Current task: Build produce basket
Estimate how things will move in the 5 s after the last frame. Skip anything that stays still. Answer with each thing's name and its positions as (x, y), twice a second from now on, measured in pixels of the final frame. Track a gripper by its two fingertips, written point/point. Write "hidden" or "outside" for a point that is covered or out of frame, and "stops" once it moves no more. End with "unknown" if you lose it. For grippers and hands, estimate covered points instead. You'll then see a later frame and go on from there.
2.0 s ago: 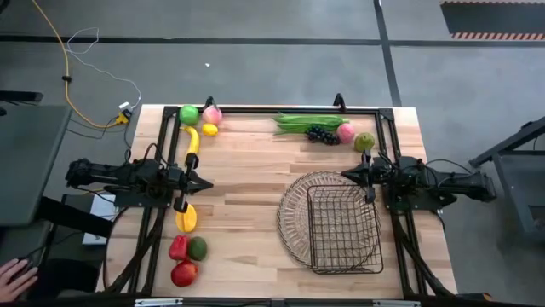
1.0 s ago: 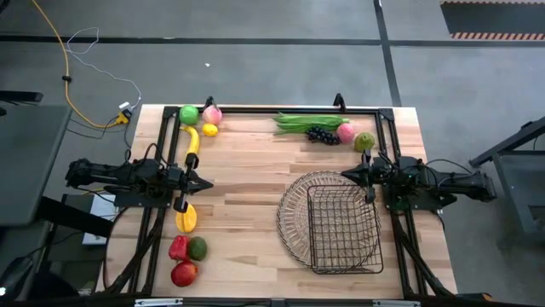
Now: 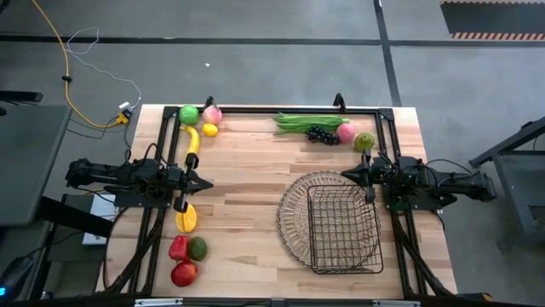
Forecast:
robot's left gripper: (213, 187)/(213, 187) (213, 186)/(213, 187) (213, 186)/(213, 187) (213, 186)/(213, 187) (213, 186)/(213, 187) (213, 186)/(213, 186) (213, 185)/(213, 185) (213, 185)/(213, 185) (213, 185)/(213, 185) (211, 169)/(211, 170) (202, 137)/(212, 146)

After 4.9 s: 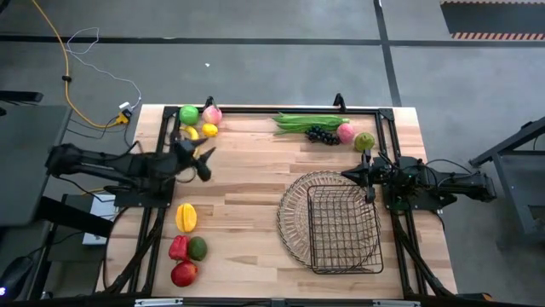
yellow banana: (192, 145) (192, 145) (192, 146) (192, 147) (192, 147) (219, 153) (248, 159) (292, 196) (326, 230) (336, 242) (337, 240)
robot's left gripper: (208, 138)/(215, 147) (189, 146)/(200, 152) (192, 145)/(204, 149) (188, 146)/(200, 149) (188, 150)/(195, 152) (195, 150)/(201, 153) (244, 165)/(245, 170) (283, 200)/(281, 208) (321, 221)/(316, 227) (331, 227)/(327, 229) (330, 224)/(325, 226)

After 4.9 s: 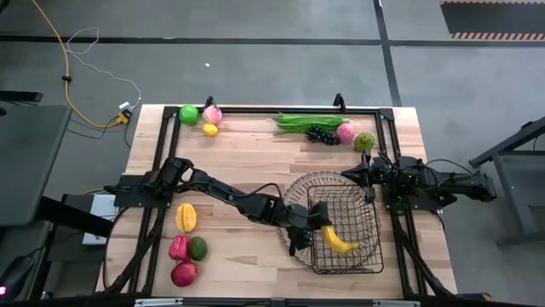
yellow banana: (336, 241) (343, 229) stops
robot's left gripper: (331, 224)/(326, 226) (330, 220)/(323, 223) (330, 212)/(323, 216) (284, 165)/(281, 180) (237, 157)/(236, 169) (220, 158)/(219, 169) stops
robot's right gripper: (341, 174)/(341, 174) (341, 174)/(341, 174) (341, 174)/(341, 174) (341, 174)/(341, 174) (341, 174)/(341, 174) (341, 170)/(341, 170) (350, 153)/(350, 153) (345, 149)/(345, 149) (313, 152)/(313, 152) (310, 150)/(310, 150) (316, 135)/(316, 135)

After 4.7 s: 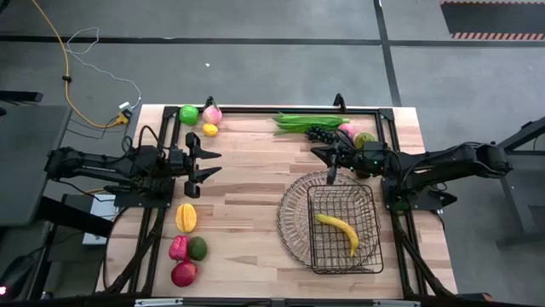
green pear: (364, 142) hidden hidden hidden hidden hidden hidden hidden hidden (330, 174) (328, 200)
robot's right gripper: (311, 148)/(311, 148) (332, 130)/(334, 128) (359, 135)/(370, 132) (362, 135)/(370, 134) (364, 136)/(367, 135) (363, 137)/(367, 136) (364, 136)/(368, 136) (365, 137)/(367, 136) (364, 130)/(365, 130) (343, 151)/(343, 151) (339, 203)/(339, 203)

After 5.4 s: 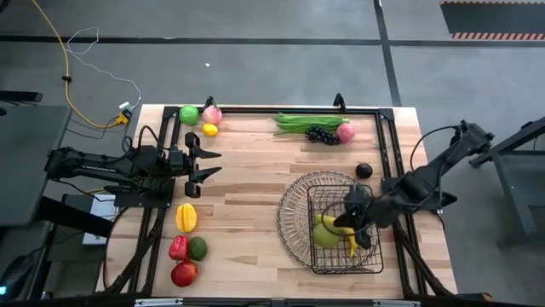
green pear: (327, 234) (314, 206) (284, 167) (265, 161) (269, 163) (274, 172) (291, 193) (316, 209) (330, 209) (345, 210) (351, 213)
robot's left gripper: (221, 156)/(222, 167) (221, 155)/(221, 167) (223, 158)/(223, 169) (235, 161)/(235, 172) (236, 162)/(236, 173) (241, 163)/(241, 174) stops
robot's right gripper: (334, 223)/(334, 223) (327, 193)/(327, 193) (295, 161)/(295, 161) (273, 158)/(273, 158) (287, 162)/(287, 162) (287, 162)/(287, 162) (311, 199)/(311, 199) (337, 199)/(337, 199) (353, 202)/(353, 202) (355, 201)/(356, 200) (350, 203)/(353, 196)

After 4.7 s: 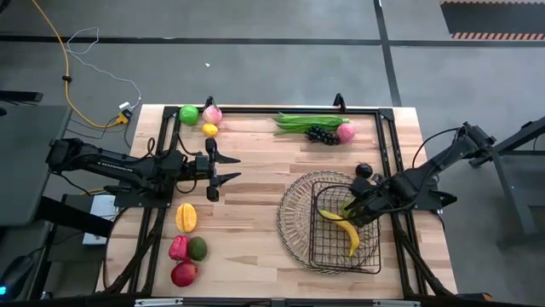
robot's left gripper: (241, 162)/(241, 173) (241, 162)/(241, 173) (237, 162)/(237, 173) (235, 166)/(234, 177) (234, 160)/(235, 171) (235, 158)/(236, 177) (233, 153)/(237, 171) (229, 157)/(234, 172) (192, 200)/(202, 211) (178, 207)/(191, 216) (171, 213)/(180, 227)
robot's right gripper: (354, 203)/(355, 201) (340, 191)/(345, 181) (315, 171)/(320, 161) (306, 160)/(308, 150) stops

